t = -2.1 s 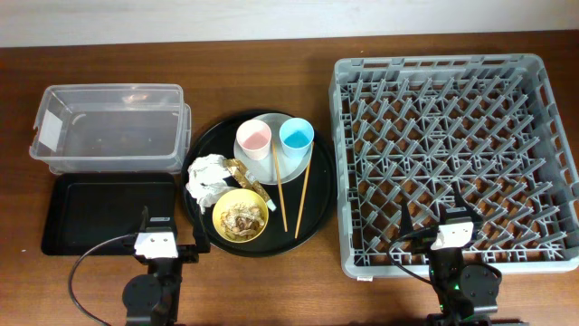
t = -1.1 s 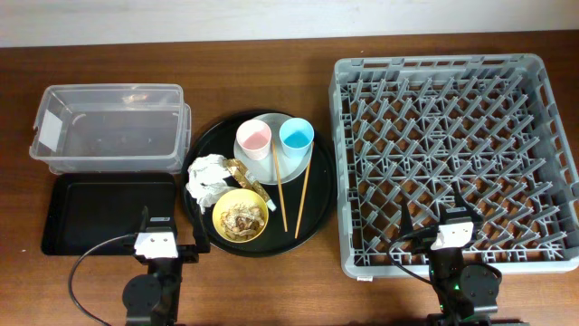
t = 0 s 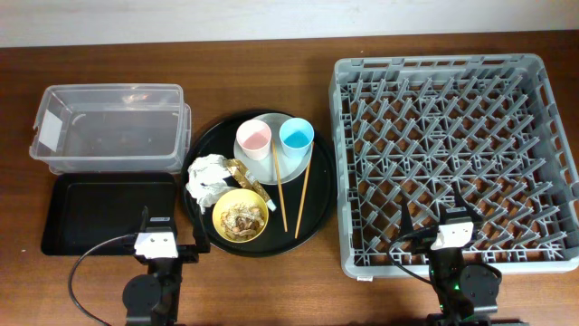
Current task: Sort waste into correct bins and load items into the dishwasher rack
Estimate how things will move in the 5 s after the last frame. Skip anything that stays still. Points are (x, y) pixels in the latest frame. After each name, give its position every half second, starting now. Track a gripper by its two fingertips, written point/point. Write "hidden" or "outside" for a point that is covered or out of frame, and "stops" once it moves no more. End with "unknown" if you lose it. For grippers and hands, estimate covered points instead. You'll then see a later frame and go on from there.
left gripper: (145, 207)/(198, 209) (152, 206)/(204, 210) (150, 186)/(203, 197) (166, 176)/(204, 195) (188, 169)/(205, 196) (209, 163)/(206, 197) (210, 163)/(206, 197) (206, 165)/(203, 201) (201, 168)/(199, 184) (213, 167)/(208, 195) (215, 168)/(211, 193)

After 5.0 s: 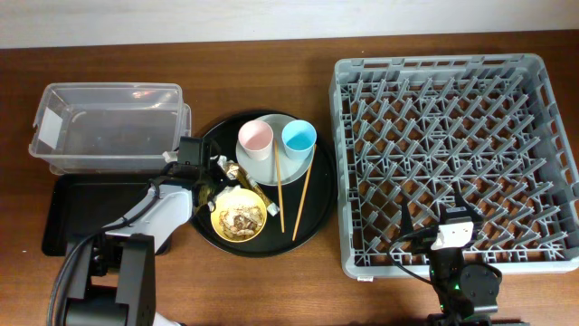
crumpled white napkin: (210, 180) (199, 174) (149, 110) (136, 128) (147, 140) stops
yellow bowl: (239, 216) (240, 216) (240, 216) (240, 216) (240, 216) (240, 216) (240, 216) (234, 214) (229, 213) (181, 202) (142, 192)
food scraps: (241, 222) (242, 222) (242, 222) (242, 222) hidden hidden hidden hidden hidden (160, 205) (142, 207)
left gripper: (215, 168)/(211, 193) (201, 169)/(199, 181) (161, 116)/(160, 127) (132, 105)/(145, 125) (165, 125)/(176, 152) (220, 165)/(216, 192) (275, 205)/(256, 232) (266, 209)/(252, 228) (256, 214)/(247, 224) (197, 197)/(192, 205) (142, 181)/(139, 189)

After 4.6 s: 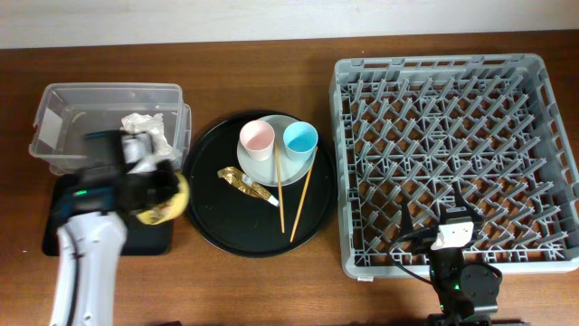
yellow bowl: (161, 197) (135, 190) (109, 193) (96, 200) (118, 200) (161, 203) (204, 206) (218, 207) stops
food scraps: (160, 205) (135, 208) (113, 219) (103, 228) stops
left gripper: (172, 188)/(168, 197) (132, 178)/(128, 186) (96, 181)/(92, 188) (81, 192)/(78, 198) (109, 194)/(105, 200) (166, 199)/(160, 205) (222, 205)/(215, 210) (249, 194)/(230, 205) (269, 189)/(241, 188) (276, 194)/(249, 179) (266, 194)/(253, 185)

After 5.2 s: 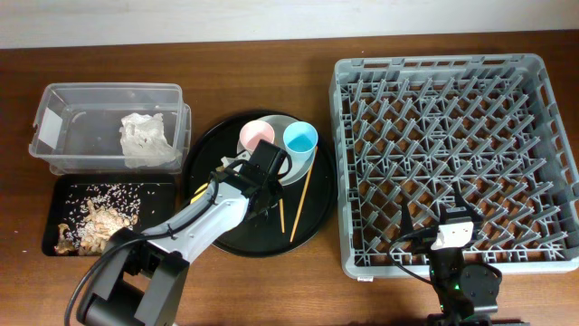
wooden chopstick: (280, 186) (280, 186) (280, 186) (280, 186) (280, 186) (280, 186) (280, 186) (280, 181) (283, 155) (348, 140) (356, 162)
pink cup: (257, 139) (257, 139) (257, 139) (257, 139) (257, 139) (257, 139) (257, 139) (255, 141) (246, 148) stops
left gripper: (262, 193)/(256, 187) (193, 132)/(185, 128) (173, 126)/(179, 132) (153, 119)/(173, 137) (147, 116)/(173, 126) (145, 115)/(175, 118) stops
right gripper: (404, 201)/(456, 189) (404, 201)/(456, 189) (404, 201)/(456, 189) (404, 201)/(456, 189) (401, 196)/(418, 168) (367, 188)/(359, 160) (282, 214)/(303, 205) (276, 211)/(291, 206) (289, 195)/(297, 193) (349, 179)/(356, 178) (352, 181)/(367, 180)

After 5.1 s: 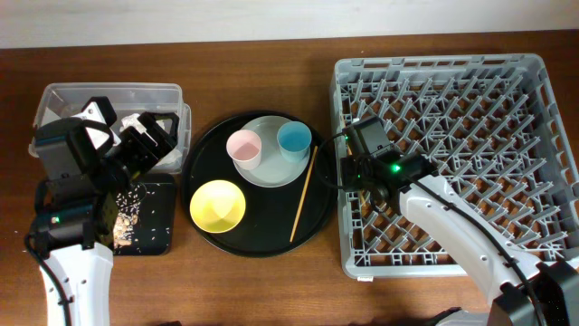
wooden chopstick: (303, 194) (303, 194) (303, 194) (303, 194) (304, 192) (308, 185) (312, 178) (341, 151) (366, 145) (357, 154) (357, 158)
right gripper: (349, 183)/(366, 181) (333, 177)/(356, 172) (295, 200)/(316, 193) (288, 212)/(308, 212) (292, 209)/(306, 211) (298, 203)/(309, 204) (303, 197)/(312, 198) (337, 173)/(344, 173) (365, 166)/(371, 165) (355, 168)/(370, 167) (320, 142)/(339, 139)

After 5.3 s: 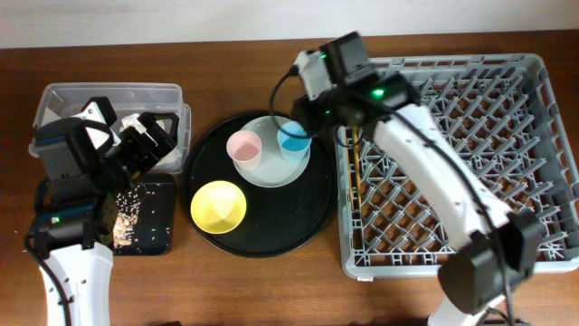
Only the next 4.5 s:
blue cup: (294, 140) (294, 140) hidden (305, 135) (321, 116) (337, 98) (349, 97) (358, 109) stops
right gripper: (299, 126)/(321, 122) (282, 150)/(304, 140) (286, 153)/(303, 144) (298, 144)/(309, 137) (322, 121)/(330, 114) (345, 97)/(350, 91) (360, 98)/(363, 92) (369, 116)/(371, 108) (324, 124)/(331, 113) (247, 154)/(263, 146)

